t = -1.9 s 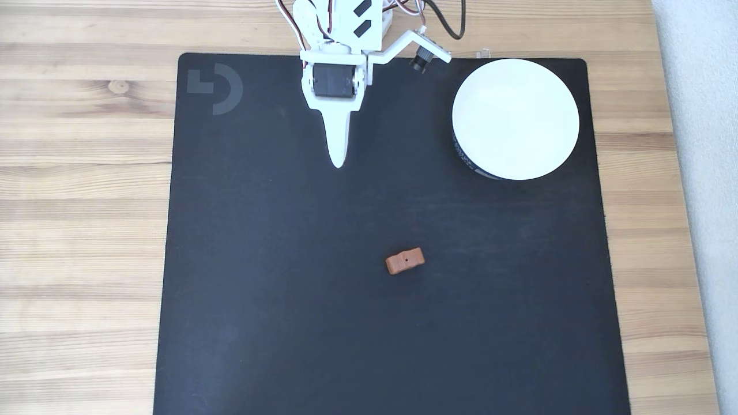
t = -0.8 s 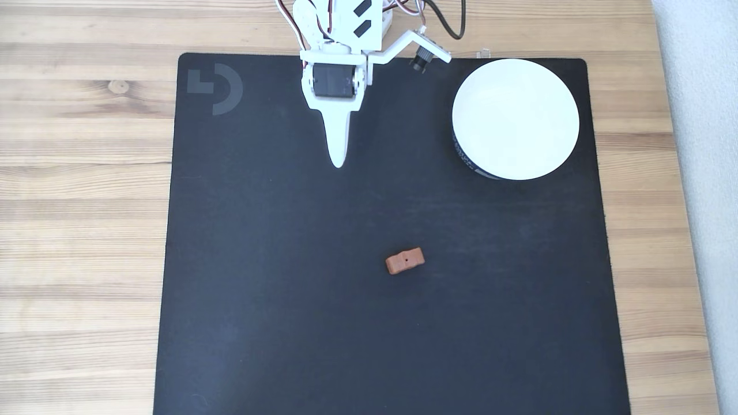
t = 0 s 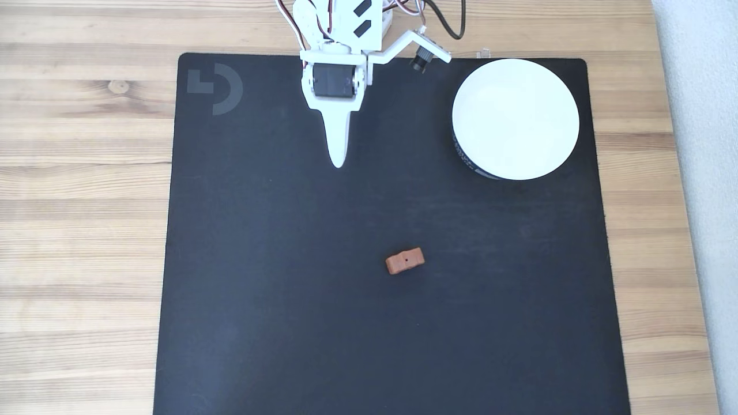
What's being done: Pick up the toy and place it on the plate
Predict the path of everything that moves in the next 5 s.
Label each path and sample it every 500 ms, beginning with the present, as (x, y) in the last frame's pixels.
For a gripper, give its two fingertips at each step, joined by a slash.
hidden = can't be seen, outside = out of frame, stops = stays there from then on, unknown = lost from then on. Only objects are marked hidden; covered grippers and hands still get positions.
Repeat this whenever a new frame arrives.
gripper: (339, 166)/(338, 166) (339, 166)/(338, 166) (339, 166)/(338, 166) (339, 166)/(338, 166) (339, 166)/(338, 166) (339, 166)/(338, 166) (338, 161)/(338, 161) (357, 172)/(357, 172) (401, 266)/(401, 267) (428, 294)/(428, 294) (422, 260)/(422, 260)

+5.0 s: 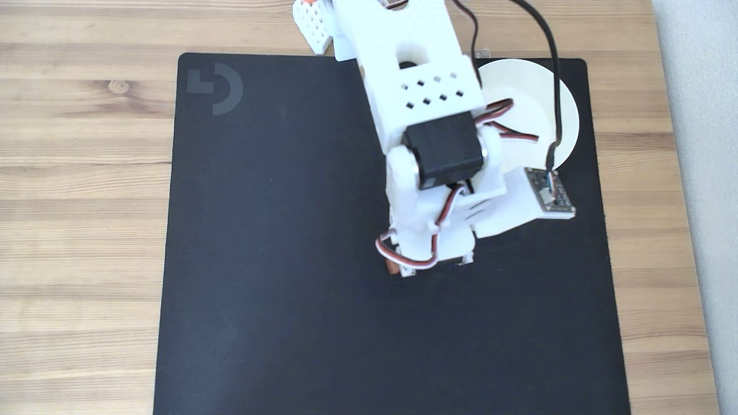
gripper: (422, 260)/(422, 260) (421, 259)/(422, 259) (415, 262)/(420, 303) (414, 262)/(420, 303) (409, 249)/(421, 289) (403, 243)/(414, 281) (398, 243)/(408, 278) (396, 241)/(405, 275) (399, 254)/(401, 260) (399, 254)/(401, 259) (445, 300)/(447, 306)

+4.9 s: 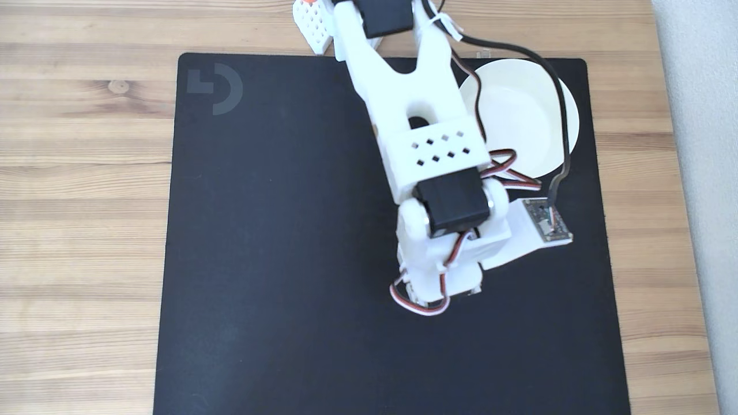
small brown toy block: hidden (543, 276) (570, 185) (566, 121) (515, 96) (516, 115) (523, 145) stops
gripper: (426, 287)/(428, 293) (545, 287)/(548, 293) (642, 190)/(647, 195) (579, 109)/(583, 111) (520, 101)/(522, 104) (517, 101)/(521, 105) (509, 103)/(516, 112) (479, 137)/(479, 137) (359, 172)/(359, 172) (342, 168)/(342, 168) (342, 165)/(342, 165)

